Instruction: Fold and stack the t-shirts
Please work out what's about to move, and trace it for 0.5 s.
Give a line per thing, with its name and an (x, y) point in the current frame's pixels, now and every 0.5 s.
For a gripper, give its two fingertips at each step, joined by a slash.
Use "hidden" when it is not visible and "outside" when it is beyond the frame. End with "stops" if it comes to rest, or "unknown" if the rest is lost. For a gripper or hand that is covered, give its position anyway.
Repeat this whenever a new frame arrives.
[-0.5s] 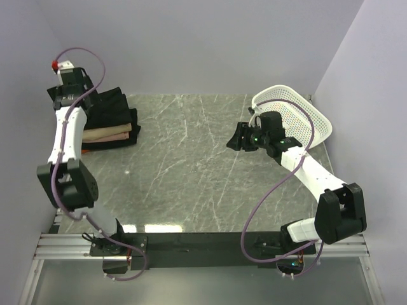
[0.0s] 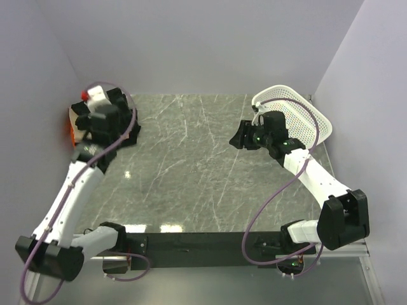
robot's left gripper: (106, 126)/(129, 116) (152, 148)/(174, 145)
robot's right gripper: (230, 141)/(240, 141) (243, 140)/(252, 141)

